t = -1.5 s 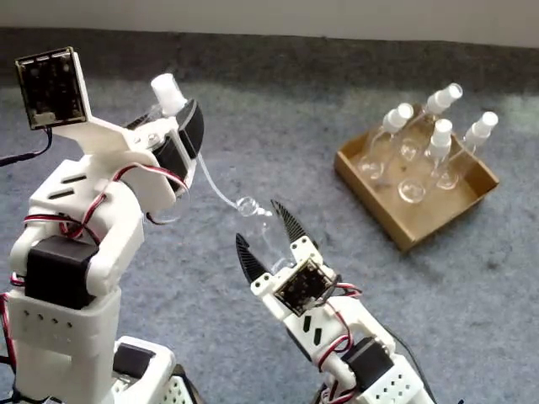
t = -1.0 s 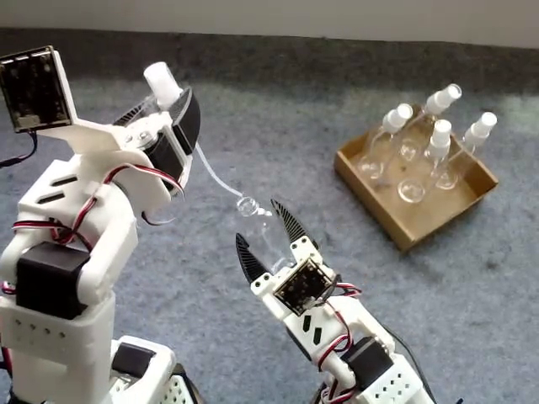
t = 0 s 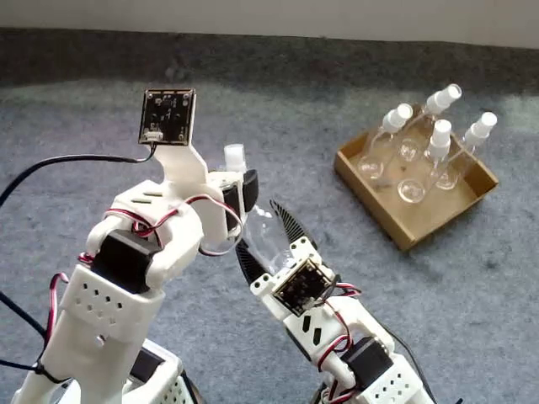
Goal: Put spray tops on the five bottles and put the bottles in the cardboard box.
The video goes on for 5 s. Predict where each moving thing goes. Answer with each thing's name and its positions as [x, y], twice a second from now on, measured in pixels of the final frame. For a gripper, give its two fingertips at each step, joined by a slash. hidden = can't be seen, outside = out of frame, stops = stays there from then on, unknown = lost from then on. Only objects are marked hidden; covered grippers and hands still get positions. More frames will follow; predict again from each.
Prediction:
white spray top with tube: [238, 173] [239, 173] [240, 173] [240, 180] [241, 188] [241, 192] [242, 190] [243, 190] [241, 187] [248, 189] [252, 191]
clear plastic bottle: [269, 240] [268, 241] [268, 242] [268, 243] [269, 243] [270, 244] [272, 244] [273, 240] [275, 233] [282, 229] [286, 228]
left gripper: [222, 174]/[254, 171] [223, 175]/[255, 171] [224, 175]/[256, 172] [223, 183]/[256, 180] [223, 190]/[257, 188] [222, 193]/[257, 191] [223, 191]/[257, 189] [226, 193]/[259, 189] [224, 192]/[257, 182] [232, 194]/[264, 184] [236, 196]/[269, 188]
right gripper: [237, 234]/[271, 200] [237, 235]/[272, 202] [237, 236]/[272, 205] [238, 237]/[273, 206] [240, 238]/[273, 207] [241, 238]/[274, 208] [242, 237]/[276, 207] [245, 233]/[279, 204] [247, 227]/[282, 197] [253, 221]/[289, 194] [256, 219]/[293, 192]

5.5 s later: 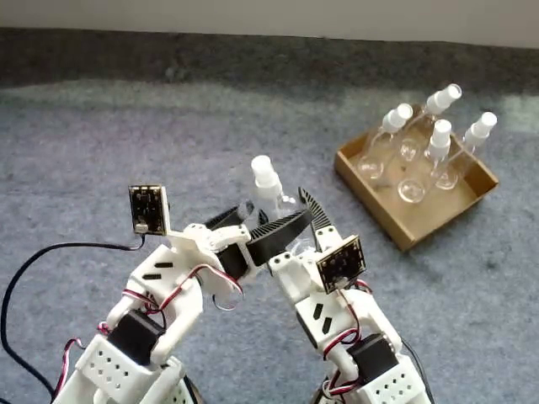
white spray top with tube: [268, 179] [293, 172] [310, 159] [315, 137] [306, 109] [284, 97] [244, 114] [229, 131] [229, 133] [237, 145] [247, 157]
clear plastic bottle: [288, 224] [309, 218] [325, 207] [328, 189] [318, 166] [302, 158] [272, 172] [261, 184] [260, 185] [256, 183] [251, 181]
left gripper: [248, 204]/[311, 211] [225, 206]/[259, 204] [222, 216]/[238, 210] [247, 234]/[261, 233] [263, 245]/[277, 248] [282, 246]/[298, 255] [286, 247]/[302, 257] [286, 247]/[302, 257] [263, 232]/[277, 234] [250, 218]/[264, 218] [243, 208]/[258, 207]
right gripper: [260, 210]/[300, 188] [282, 201]/[324, 183] [297, 189]/[342, 173] [300, 168]/[346, 154] [291, 146]/[335, 133] [270, 137]/[316, 119] [236, 154]/[280, 129] [225, 169]/[266, 142] stops

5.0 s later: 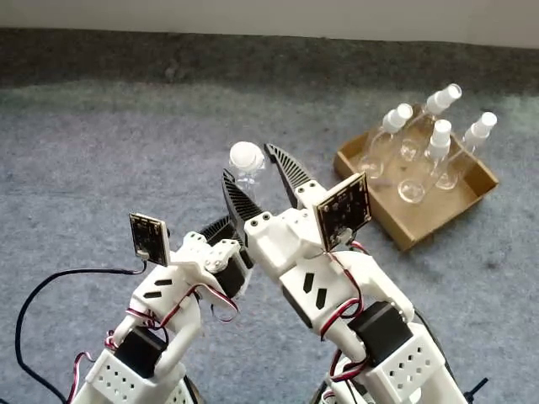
white spray top with tube: [247, 157] [331, 123] [396, 133] [428, 146] [438, 161] [440, 171] [436, 178] [435, 177] [430, 179] stops
clear plastic bottle: [251, 181] [327, 151] [389, 167] [418, 181] [428, 196] [430, 206] [427, 211] [427, 210] [422, 211] stops
right gripper: [225, 169]/[266, 144] [307, 132]/[353, 122] [373, 142]/[418, 144] [403, 153]/[447, 161] [415, 165]/[457, 175] [419, 173]/[459, 184] [416, 179]/[455, 191] [415, 179]/[454, 192] [410, 183]/[449, 193] stops

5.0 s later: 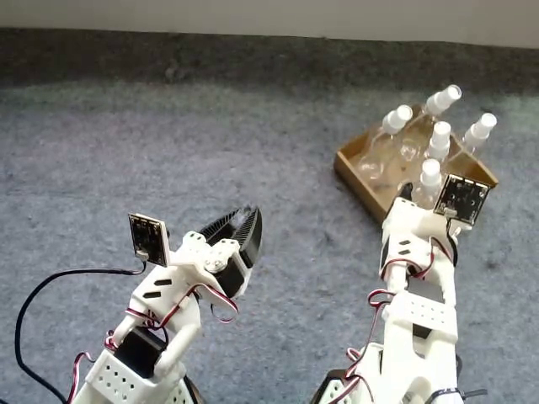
left gripper: [243, 208]/[258, 207] [243, 208]/[258, 207] [243, 208]/[258, 207] [243, 208]/[258, 207] [243, 208]/[258, 207] [228, 201]/[243, 201] [177, 192]/[191, 193] [127, 202]/[141, 201] [133, 207]/[147, 207] [154, 239]/[169, 241] [152, 275]/[168, 276]
right gripper: [408, 183]/[448, 192] [406, 192]/[455, 199] [407, 193]/[461, 200] [411, 191]/[465, 200] [416, 190]/[472, 202] [403, 189]/[462, 202] [355, 197]/[418, 200] [339, 214]/[402, 213] [335, 221]/[398, 217] stops

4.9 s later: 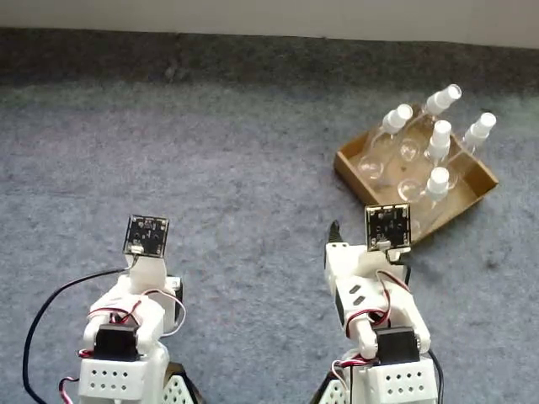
left gripper: [154, 274]/[170, 276] [135, 278]/[152, 277] [135, 278]/[152, 277] [135, 278]/[152, 277] [135, 278]/[152, 277] [135, 278]/[152, 277] [143, 278]/[160, 278] [151, 279]/[167, 280] [153, 280]/[170, 281] stops
right gripper: [335, 221]/[398, 217] [311, 239]/[371, 229] [314, 241]/[360, 230] [334, 238]/[364, 230] [366, 233]/[379, 230] [369, 247]/[382, 248] [374, 262]/[388, 265] [367, 270]/[381, 273] [357, 278]/[370, 278] [347, 285]/[360, 284] [363, 284]/[377, 285]

